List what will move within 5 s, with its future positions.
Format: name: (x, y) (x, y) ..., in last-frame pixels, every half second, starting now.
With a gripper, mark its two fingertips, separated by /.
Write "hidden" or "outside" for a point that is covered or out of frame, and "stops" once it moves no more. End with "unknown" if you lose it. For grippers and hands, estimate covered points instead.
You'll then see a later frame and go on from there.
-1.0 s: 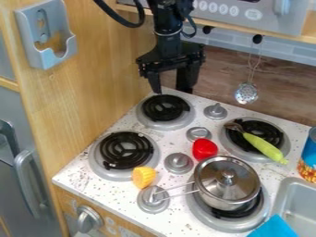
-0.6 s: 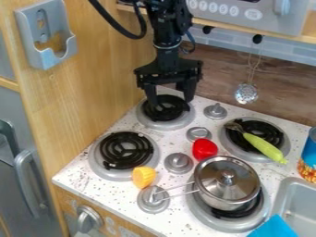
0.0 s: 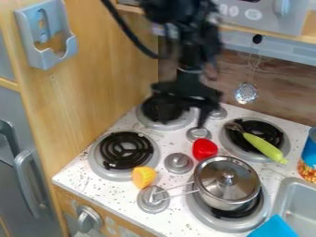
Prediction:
silver pot lid: (228, 179) (228, 179) (228, 179) (228, 179) (228, 179) (228, 179) (228, 179) (228, 180) (228, 180) (196, 159) (154, 149)
black robot gripper: (163, 123)/(200, 127) (205, 146)/(243, 157) (210, 156)/(248, 169) (216, 167)/(253, 181) (220, 173)/(256, 187) (219, 172)/(254, 186) (219, 175)/(247, 186) (219, 178)/(240, 186) (219, 181)/(233, 186) (189, 160)/(202, 163) (148, 150)/(160, 152)

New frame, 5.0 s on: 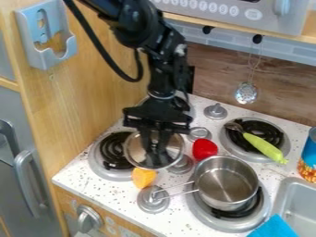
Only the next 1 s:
silver pot lid: (154, 149) (128, 139) (117, 138)
black robot gripper: (148, 150)/(160, 152) (121, 140)/(133, 141) (110, 140)/(121, 140)

